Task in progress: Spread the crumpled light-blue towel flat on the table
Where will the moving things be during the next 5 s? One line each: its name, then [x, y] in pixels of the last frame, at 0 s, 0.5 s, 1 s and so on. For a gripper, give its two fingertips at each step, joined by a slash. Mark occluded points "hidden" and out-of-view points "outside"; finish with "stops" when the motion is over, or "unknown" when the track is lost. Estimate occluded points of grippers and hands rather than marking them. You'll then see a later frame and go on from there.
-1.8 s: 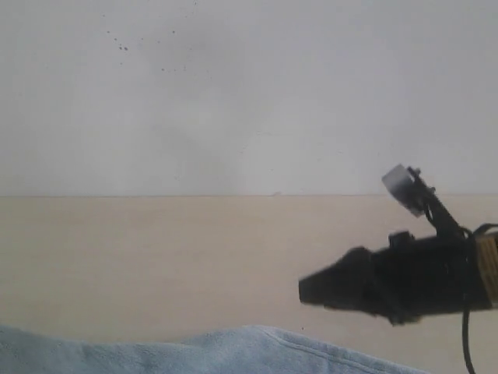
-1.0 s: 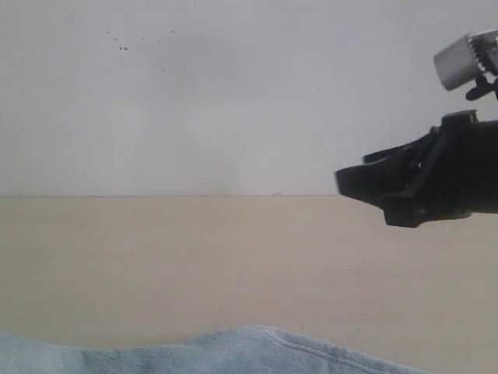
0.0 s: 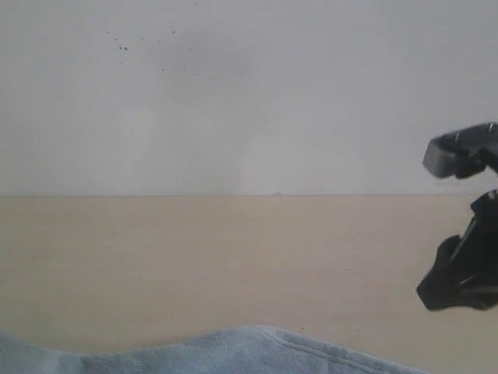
light-blue towel: [219, 355] [219, 355] [219, 355] [219, 355] [219, 355] [219, 355] [219, 355] [218, 355] [218, 355] [218, 355] [236, 341]
robot's right gripper: [415, 297]/[447, 281] outside outside outside outside outside outside outside outside outside outside

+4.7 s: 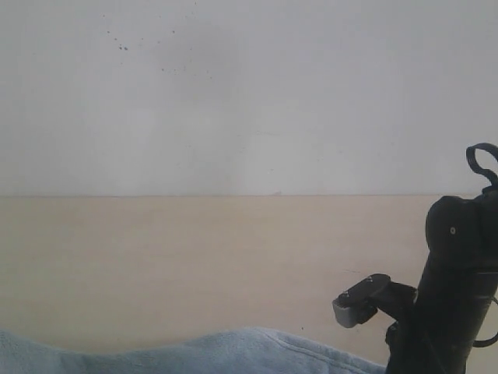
light-blue towel: [218, 355] [248, 331] [278, 307] [286, 307] [314, 321] [292, 314] [283, 313] [274, 318] [259, 323] [245, 327] [246, 327]
robot's right gripper: outside outside [491, 243]/[491, 243] outside outside outside outside [462, 234]/[462, 234] [399, 178]/[415, 166] [451, 233]/[451, 232] [426, 349]/[426, 348]

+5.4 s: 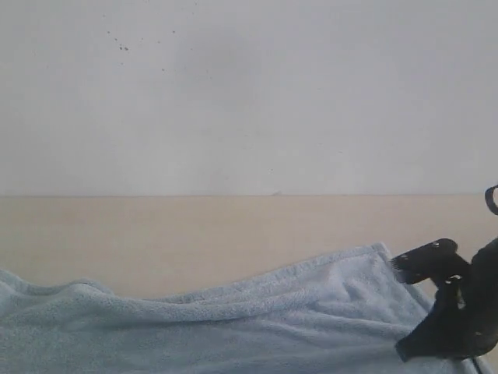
light-blue towel: [247, 327] [257, 322] [257, 322] [263, 322] [294, 320] [300, 320] [300, 320] [300, 320] [300, 320] [296, 316] [296, 316]
robot's left gripper: outside outside outside outside outside outside [26, 327]/[76, 331] [95, 306]/[134, 313] [111, 305]/[122, 306] [136, 273]/[145, 275] [132, 208]/[142, 211]
robot's right gripper: [447, 350]/[447, 350] outside [442, 321]/[443, 321] [416, 363]/[416, 363] outside [436, 294]/[436, 294] [354, 302]/[354, 302] [345, 306]/[345, 306] [339, 304]/[339, 304] [322, 312]/[323, 312] [295, 320]/[295, 320]

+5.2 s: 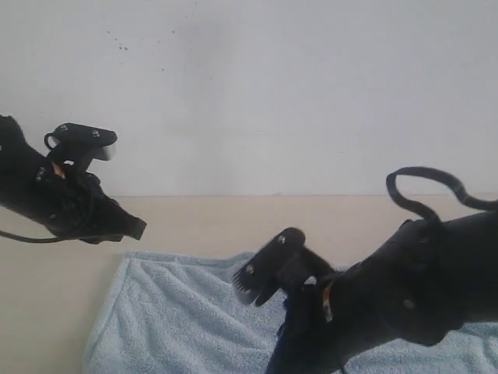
light-blue towel: [296, 316] [296, 316] [296, 316] [296, 316] [312, 315] [320, 315] [316, 316] [311, 317] [310, 317] [310, 317] [323, 316]
robot's left gripper: [110, 229]/[121, 233] [60, 253]/[74, 256] [31, 319]/[47, 322] [30, 326]/[45, 328] [29, 331]/[44, 334] outside outside outside outside outside outside
robot's right gripper: [286, 349]/[286, 348] outside outside outside [274, 351]/[275, 351] [260, 371]/[261, 371] outside outside outside [262, 354]/[263, 353] [324, 322]/[324, 322]

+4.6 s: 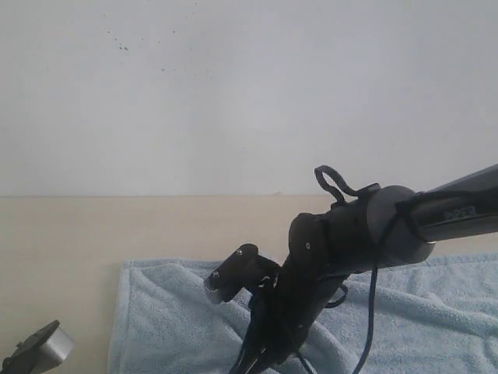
light-blue towel: [310, 317] [328, 315] [327, 315] [325, 315] [327, 314] [328, 314] [321, 317] stops
robot's left gripper: outside outside outside outside outside/[206, 372] [186, 323]/[194, 323] [167, 338]/[178, 341] [91, 337]/[126, 351] [96, 272]/[128, 281] [90, 291]/[110, 296] [136, 296]/[145, 299]
robot's right gripper: [260, 357]/[260, 357] [322, 323]/[322, 323] [289, 336]/[289, 336] [285, 338]/[285, 338] [283, 339]/[283, 338] [278, 342]/[279, 342] outside outside [225, 364]/[225, 364] [225, 364]/[225, 364] [225, 358]/[225, 358]

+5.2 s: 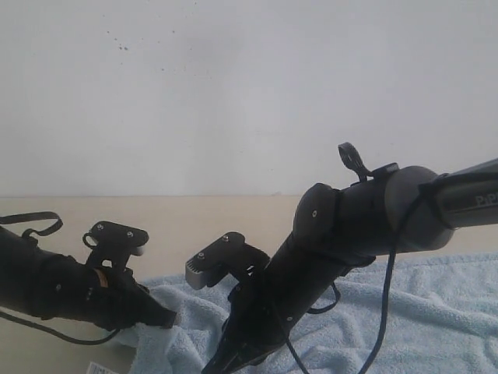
light-blue towel: [319, 319] [305, 318] [305, 318] [305, 318] [305, 318] [305, 318] [309, 315] [310, 314] [308, 313] [300, 311] [300, 310]
robot's left gripper: [136, 309]/[145, 312] [89, 236]/[98, 239] [77, 252]/[85, 256] [133, 262]/[141, 267] [144, 257]/[152, 263] [146, 261]/[154, 266] [146, 265]/[154, 271] [150, 259]/[157, 264] [138, 275]/[144, 280] [101, 252]/[111, 258] [132, 237]/[142, 244]
robot's right gripper: [225, 359]/[225, 359] [225, 369]/[226, 369] [225, 353]/[225, 353] [265, 322]/[265, 322] [416, 264]/[416, 264] outside outside [483, 199]/[483, 199] [418, 182]/[418, 182] [365, 177]/[366, 177] [365, 176]/[366, 176]

